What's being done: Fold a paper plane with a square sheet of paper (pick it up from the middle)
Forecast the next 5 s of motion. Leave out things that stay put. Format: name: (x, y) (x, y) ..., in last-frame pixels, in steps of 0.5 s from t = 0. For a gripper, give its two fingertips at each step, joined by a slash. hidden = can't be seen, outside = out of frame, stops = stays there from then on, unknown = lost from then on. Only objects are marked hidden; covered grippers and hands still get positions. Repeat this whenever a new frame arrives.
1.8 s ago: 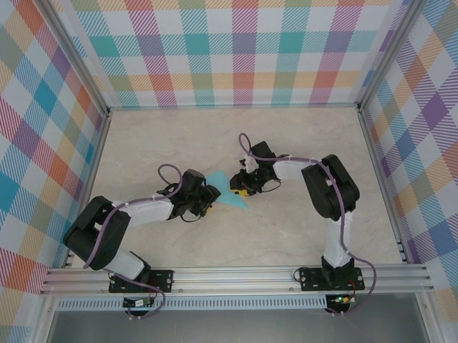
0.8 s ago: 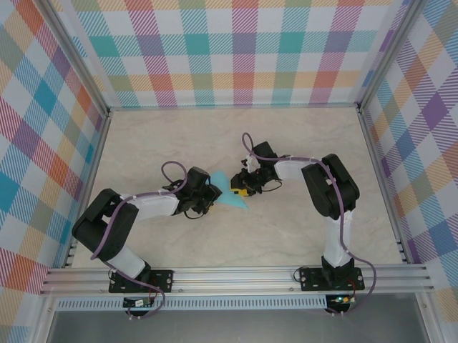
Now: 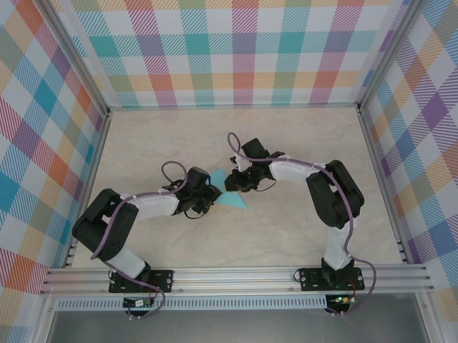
robot's left gripper: (213, 203)/(219, 196) (214, 202)/(220, 194) (217, 200)/(222, 193) (219, 198)/(224, 192) (219, 197)/(224, 191) (218, 197)/(223, 192) (221, 192)/(225, 189) (224, 189)/(224, 189) stops
robot's right gripper: (226, 189)/(229, 190) (229, 193)/(233, 193) (234, 188)/(237, 189) (234, 189)/(237, 190) (234, 188)/(237, 190) (235, 186)/(238, 188) (235, 186)/(238, 188) (235, 183)/(243, 188) (234, 191)/(245, 187) (231, 200)/(238, 191) (230, 198)/(235, 190)

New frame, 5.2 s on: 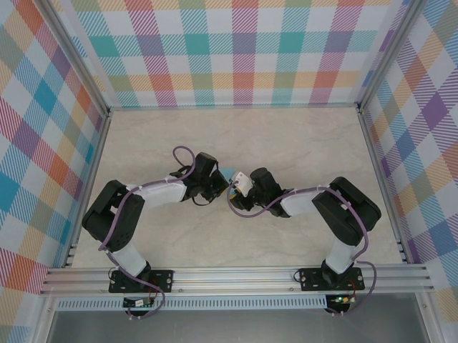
light blue folded paper: (225, 185) (224, 188) (221, 191) (220, 192) stops
robot's left gripper: (227, 188)/(227, 187) (223, 186)/(226, 183) (208, 188)/(214, 180) (213, 190)/(217, 185) (220, 193)/(223, 190) (222, 194)/(224, 191) (223, 191)/(226, 189) (224, 191)/(226, 189) (224, 190)/(227, 188) (224, 191)/(226, 188) (219, 193)/(222, 190)
robot's right gripper: (230, 198)/(235, 192) (231, 195)/(231, 195) (226, 199)/(227, 199) (226, 196)/(226, 196) (225, 196)/(225, 196) (226, 199)/(226, 199) (226, 199)/(228, 199) (229, 201)/(232, 200) (229, 202)/(231, 201) (230, 203)/(230, 203) (226, 203)/(226, 203)

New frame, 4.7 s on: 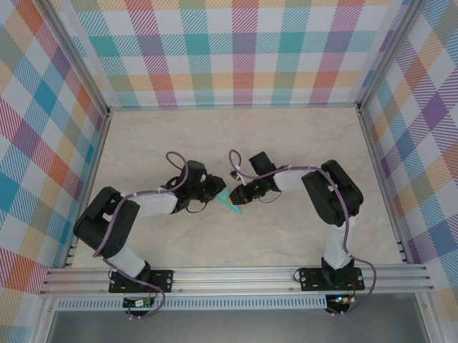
robot's left gripper: (223, 188)/(225, 186) (220, 194)/(222, 192) (221, 196)/(224, 194) stops
robot's right gripper: (228, 203)/(228, 203) (225, 202)/(225, 202) (226, 205)/(226, 205) (225, 205)/(227, 205) (227, 207)/(228, 207) (227, 207)/(229, 207) (230, 209)/(230, 209) (229, 199)/(232, 199) (226, 205)/(227, 205) (229, 210)/(229, 210) (231, 212)/(231, 212)

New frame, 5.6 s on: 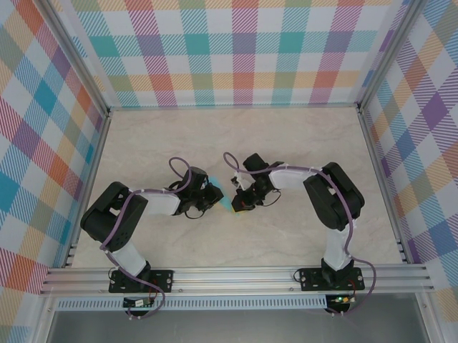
robot's right gripper: (233, 212)/(233, 212) (237, 215)/(237, 215) (227, 203)/(227, 203) (229, 209)/(229, 209) (230, 209)/(230, 209) (230, 209)/(230, 209) (233, 210)/(233, 210) (227, 206)/(227, 206) (237, 219)/(237, 219) (230, 204)/(230, 204) (229, 206)/(229, 206)

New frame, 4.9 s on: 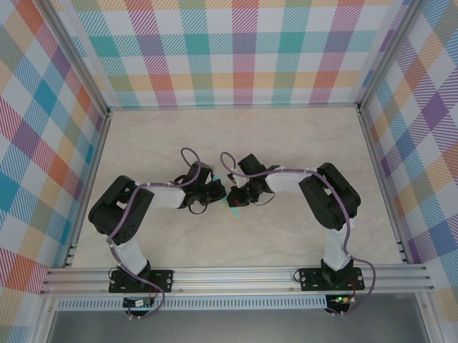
robot's left gripper: (224, 193)/(224, 193) (215, 184)/(219, 182) (213, 185)/(217, 184) (213, 185)/(217, 184) (208, 171)/(211, 170) (226, 194)/(226, 194) (225, 197)/(225, 197) (214, 184)/(214, 184) (198, 173)/(198, 173) (208, 168)/(208, 168) (211, 181)/(211, 181)

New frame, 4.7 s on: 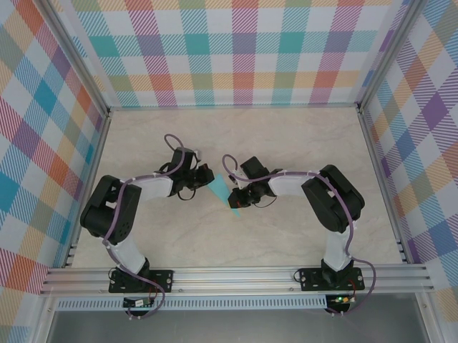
light blue folded paper: (220, 191) (221, 191) (221, 193) (222, 194) (222, 194) (222, 194) (222, 194) (223, 193) (223, 189) (233, 186) (237, 193)
robot's left gripper: (213, 176)/(213, 176) (208, 180)/(208, 180) (185, 170)/(190, 168) (188, 173)/(208, 168) (210, 189)/(232, 184) (213, 194)/(228, 191) (215, 195)/(228, 192) (217, 193)/(224, 191) (219, 188)/(219, 188) (231, 180)/(231, 180) (221, 197)/(221, 197)
robot's right gripper: (230, 207)/(230, 207) (230, 207)/(230, 207) (230, 208)/(232, 208) (234, 179)/(252, 177) (260, 179)/(282, 182) (259, 178)/(280, 182) (258, 178)/(280, 182) (258, 180)/(280, 184) (259, 179)/(281, 183) (262, 172)/(281, 177) (248, 186)/(259, 188)

